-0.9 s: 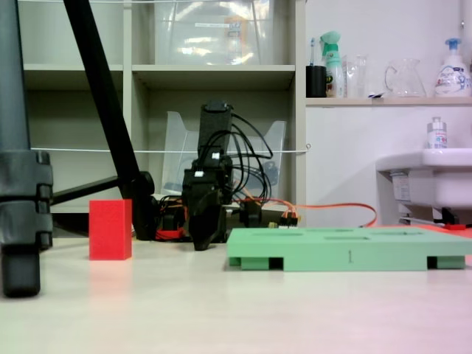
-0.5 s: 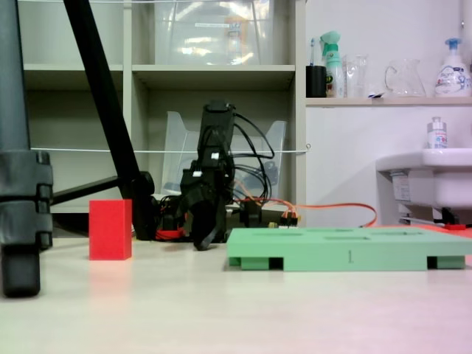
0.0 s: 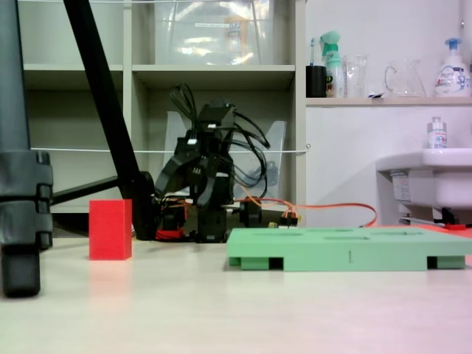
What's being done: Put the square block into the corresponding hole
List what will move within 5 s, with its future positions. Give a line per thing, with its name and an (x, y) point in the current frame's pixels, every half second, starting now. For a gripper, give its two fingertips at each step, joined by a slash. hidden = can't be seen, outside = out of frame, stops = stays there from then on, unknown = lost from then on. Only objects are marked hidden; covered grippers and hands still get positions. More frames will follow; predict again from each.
red square block: (111, 229) (111, 229) (110, 229) (112, 229) (120, 227) (143, 210) (189, 171) (251, 160) (338, 191) (344, 205) (347, 215)
gripper: (164, 199)/(193, 206) (127, 171)/(173, 176) (87, 196)/(136, 201) (72, 219)/(122, 223) (98, 237)/(132, 237) (119, 243)/(151, 242) (150, 194)/(178, 194) (261, 171)/(291, 165) (322, 196)/(353, 188) (328, 209)/(359, 201) (332, 230)/(364, 223)

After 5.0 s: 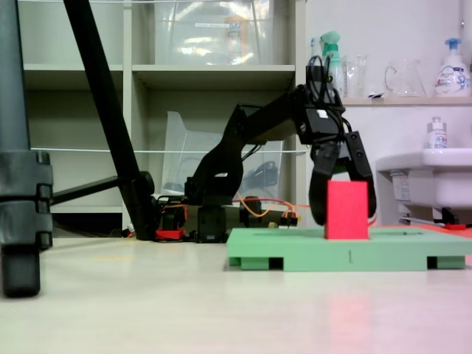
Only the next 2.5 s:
red square block: (347, 215) (348, 221) (348, 228) (348, 232) stops
gripper: (332, 230)/(364, 223) (309, 226)/(362, 215) (248, 118)/(295, 118) (147, 85)/(192, 100) (185, 132)/(187, 165) (195, 231)/(199, 252)

